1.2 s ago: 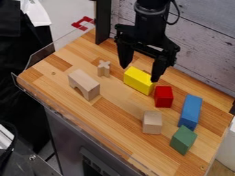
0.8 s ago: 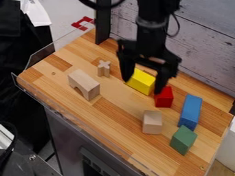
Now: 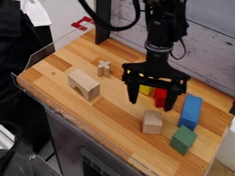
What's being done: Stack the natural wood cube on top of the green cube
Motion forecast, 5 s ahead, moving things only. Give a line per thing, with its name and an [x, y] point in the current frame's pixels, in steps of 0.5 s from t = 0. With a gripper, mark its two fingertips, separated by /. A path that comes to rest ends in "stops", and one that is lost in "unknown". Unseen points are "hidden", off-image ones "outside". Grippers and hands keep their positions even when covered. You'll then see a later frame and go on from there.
natural wood cube: [152, 122] [152, 122] [152, 122] [151, 123] [150, 106] [160, 102] [170, 113] [177, 122] [181, 126] [184, 129] [187, 131]
black robot gripper: [133, 103]/[167, 111] [136, 111]/[169, 120] [134, 118]/[167, 127] [138, 123]/[164, 129] [138, 105]/[162, 113] [148, 97]/[172, 111] [158, 106]/[180, 123] [166, 115]/[186, 133] [169, 119]/[190, 137] [172, 124]/[193, 141] [168, 118]/[190, 135]

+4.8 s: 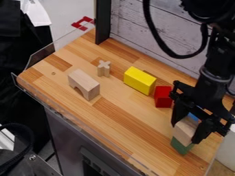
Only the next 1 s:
black robot gripper: [174, 126]/[195, 143] [160, 106]/[183, 123] [146, 86]/[171, 103]

